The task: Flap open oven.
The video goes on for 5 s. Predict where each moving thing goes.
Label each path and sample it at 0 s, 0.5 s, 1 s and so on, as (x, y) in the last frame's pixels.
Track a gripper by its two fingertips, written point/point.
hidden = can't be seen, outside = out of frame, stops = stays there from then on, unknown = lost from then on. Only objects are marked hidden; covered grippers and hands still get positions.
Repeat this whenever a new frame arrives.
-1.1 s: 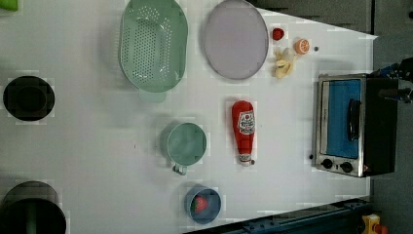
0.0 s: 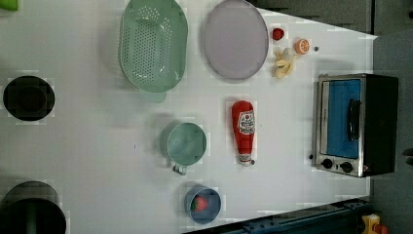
blue oven door with black handle: (343, 119) (343, 119) (343, 119) (343, 119) (343, 119) (343, 119) (342, 119) (339, 119) (326, 118) (310, 118) (308, 118)
robot gripper: (403, 153)/(407, 161) (394, 156)/(396, 163) outside (397, 125)/(399, 127) (369, 121)/(373, 123) (355, 121)/(359, 122) (346, 120)/(351, 122) (337, 120)/(343, 121) (316, 119)/(323, 121) (293, 119)/(300, 120) (287, 115)/(295, 117)

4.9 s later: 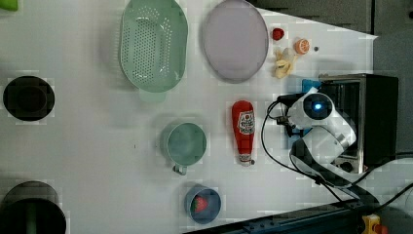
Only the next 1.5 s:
robot gripper: (288, 117)/(296, 119) (293, 108)/(300, 108) (327, 99)/(333, 91) outside

